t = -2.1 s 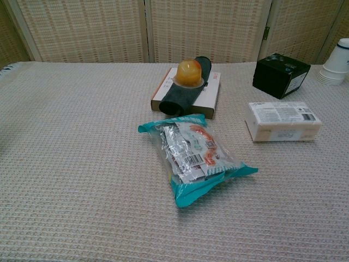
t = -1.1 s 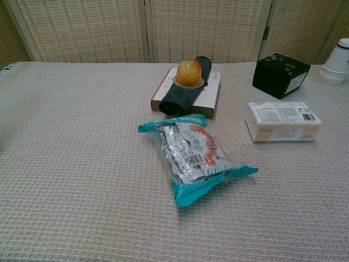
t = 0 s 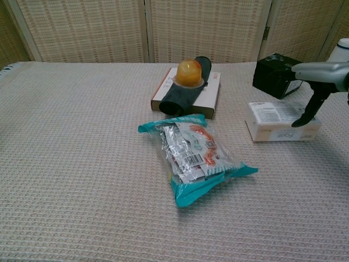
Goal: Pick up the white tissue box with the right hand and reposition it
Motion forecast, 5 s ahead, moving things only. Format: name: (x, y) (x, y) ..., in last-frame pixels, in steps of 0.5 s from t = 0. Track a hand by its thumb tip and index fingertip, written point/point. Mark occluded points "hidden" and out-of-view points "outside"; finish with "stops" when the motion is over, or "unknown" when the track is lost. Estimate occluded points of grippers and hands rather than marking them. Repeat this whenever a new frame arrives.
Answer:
white and peach tissue pack: (282, 121) (282, 121) (282, 121) (283, 122) (280, 118) (281, 100) (285, 92) (277, 109) (282, 112) (283, 112) (287, 112)
right robot hand: (292, 126)/(273, 83) (279, 134)/(255, 90) (269, 137)/(246, 97) (267, 135)/(249, 103) (262, 128)/(253, 98) (271, 99)/(267, 74) (285, 82)/(280, 62) (279, 102)/(274, 81) (285, 109)/(279, 84) (286, 114)/(281, 86) (302, 102)/(292, 60)

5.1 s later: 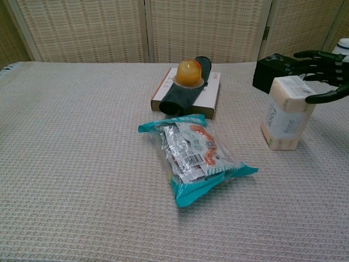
white and peach tissue pack: (287, 112) (288, 113) (288, 113) (288, 113) (288, 113) (288, 113) (288, 113) (289, 111) (275, 88) (260, 77) (253, 93)
right robot hand: (305, 100)/(294, 55) (313, 97)/(288, 44) (308, 100)/(273, 53) (297, 108)/(265, 65) (302, 108)/(271, 67) (299, 108)/(275, 76) (304, 108)/(278, 75) (300, 104)/(280, 77) (291, 82)/(280, 55) (282, 73)/(276, 47) (276, 92)/(269, 66)

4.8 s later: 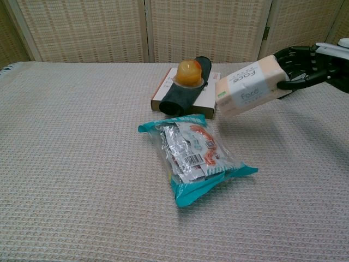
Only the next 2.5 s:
white and peach tissue pack: (253, 86) (254, 103) (261, 112) (271, 119) (273, 123) (273, 123)
right robot hand: (277, 85)/(270, 60) (275, 102)/(268, 75) (287, 113)/(280, 88) (297, 123)/(290, 96) (310, 128)/(292, 84) outside

